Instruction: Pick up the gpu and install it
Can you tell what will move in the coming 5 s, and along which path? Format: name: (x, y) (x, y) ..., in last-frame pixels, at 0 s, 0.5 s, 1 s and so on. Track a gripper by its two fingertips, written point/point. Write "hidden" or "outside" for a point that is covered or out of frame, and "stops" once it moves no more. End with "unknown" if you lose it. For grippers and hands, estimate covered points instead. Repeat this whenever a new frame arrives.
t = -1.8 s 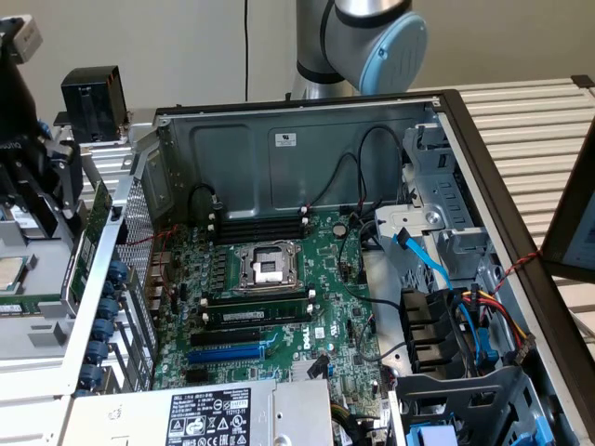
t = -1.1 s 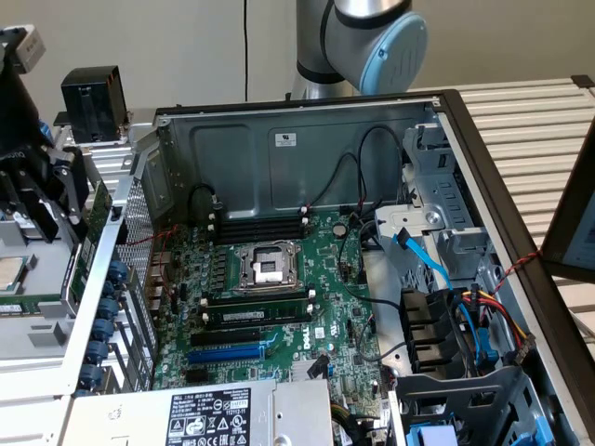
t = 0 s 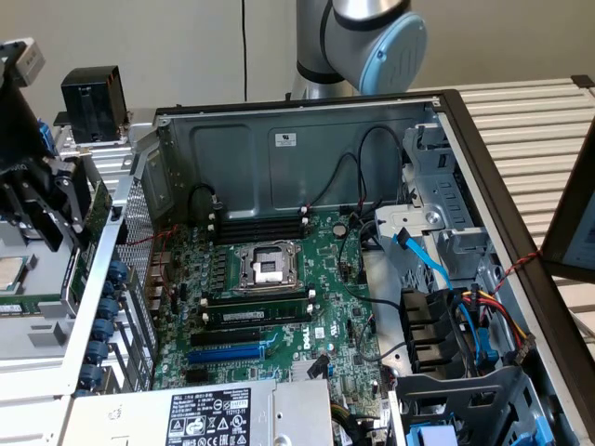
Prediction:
gripper: (72, 274)/(38, 276) (75, 277)/(43, 280) (78, 281)/(45, 284) (78, 281)/(45, 284) (79, 280)/(45, 285) (81, 283)/(47, 288) (83, 285)/(49, 290) (84, 287)/(50, 291) (85, 289)/(51, 294) (85, 291)/(53, 295) (85, 292)/(58, 296)

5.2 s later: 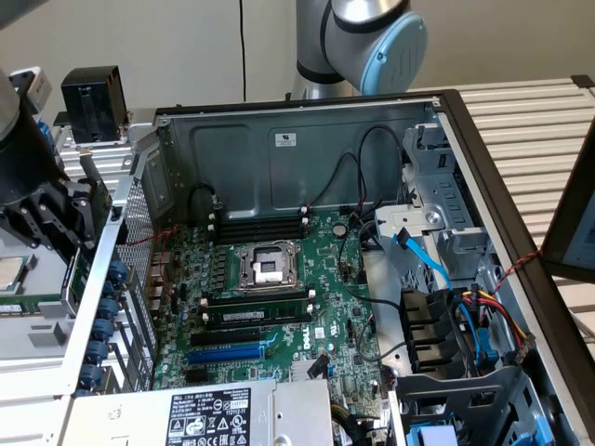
green graphics card with black fan: (86, 245) (86, 245) (86, 245) (86, 245) (86, 245) (86, 244) (86, 242) (85, 237) (83, 231) (82, 226) (78, 214)
gripper: (85, 292)/(59, 296) (86, 293)/(60, 297) (83, 296)/(65, 298) (82, 296)/(67, 298) (82, 296)/(68, 298) (82, 295)/(68, 297) (82, 294)/(68, 296) (80, 289)/(65, 291) (77, 283)/(62, 285) (74, 277)/(59, 279) (70, 268)/(55, 270)

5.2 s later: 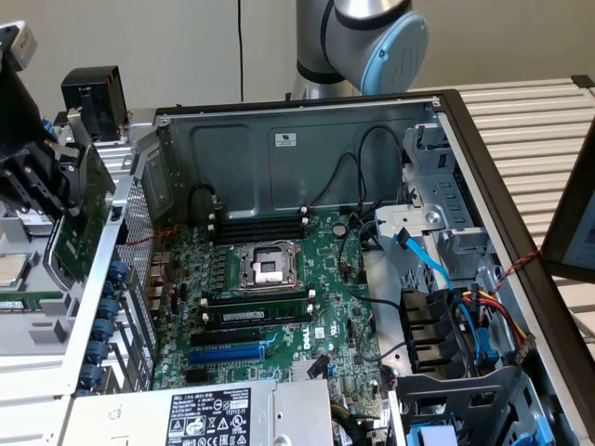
green graphics card with black fan: (77, 209) (73, 196) (67, 179) (62, 160) (58, 138) (55, 121) (53, 107) (51, 96) (54, 84) (59, 72) (70, 69)
gripper: (68, 263)/(53, 265) (61, 249)/(46, 251) (53, 232)/(38, 234) (44, 213)/(28, 215) (40, 193)/(23, 196) (38, 172)/(21, 174) (36, 150)/(18, 152) (33, 143)/(15, 145) (37, 131)/(18, 133) (43, 117)/(24, 119) (49, 109)/(30, 110)

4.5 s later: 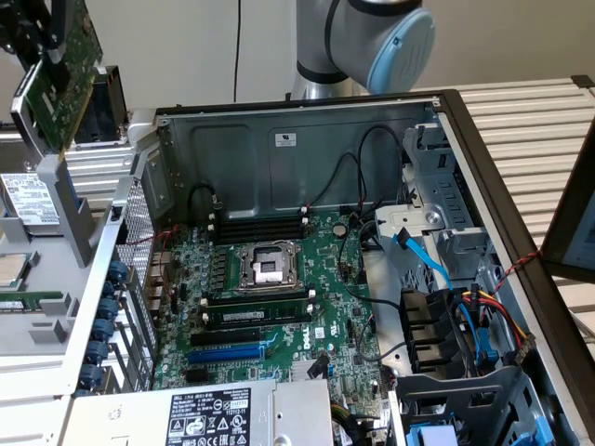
green graphics card with black fan: (59, 72) (70, 69) (84, 67) (104, 68) (125, 69) (147, 70) (169, 72) (189, 74) (207, 75) (223, 77) (237, 79)
gripper: (43, 117)/(24, 119) (49, 109)/(30, 110) (70, 103)/(50, 105) (96, 101)/(76, 102) (122, 99)/(102, 101) (148, 97)/(128, 99) (174, 95)/(154, 97) (199, 93)/(179, 95) (222, 92)/(201, 93) (242, 91)/(222, 93) (259, 93)/(238, 94)

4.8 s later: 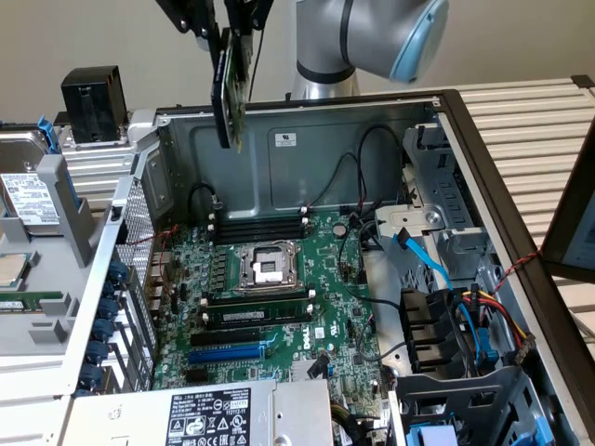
green graphics card with black fan: (232, 78) (245, 80) (257, 82) (258, 83) (256, 84) (253, 86) (251, 87) (247, 88) (244, 89) (240, 89) (237, 89)
gripper: (254, 91)/(233, 93) (268, 94)/(247, 96) (287, 93)/(266, 94) (288, 93)/(267, 95) (285, 94)/(263, 97) (282, 96)/(260, 100) (279, 98)/(258, 102) (276, 99)/(255, 104) (272, 100)/(252, 105) (269, 100)/(249, 107) (265, 101)/(246, 108)

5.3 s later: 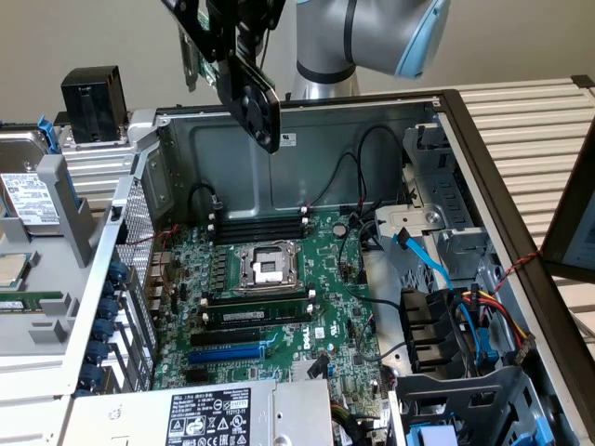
green graphics card with black fan: (235, 89) (231, 89) (227, 90) (223, 90) (220, 91) (217, 92) (215, 92) (214, 93) (217, 95) stops
gripper: (263, 101)/(245, 109) (259, 102)/(242, 110) (256, 103)/(240, 111) (253, 104)/(238, 113) (249, 105)/(236, 114) (246, 107)/(234, 116) (244, 108)/(233, 118) (245, 109)/(236, 119) (249, 111)/(243, 121) (253, 111)/(248, 121) (253, 110)/(249, 121)

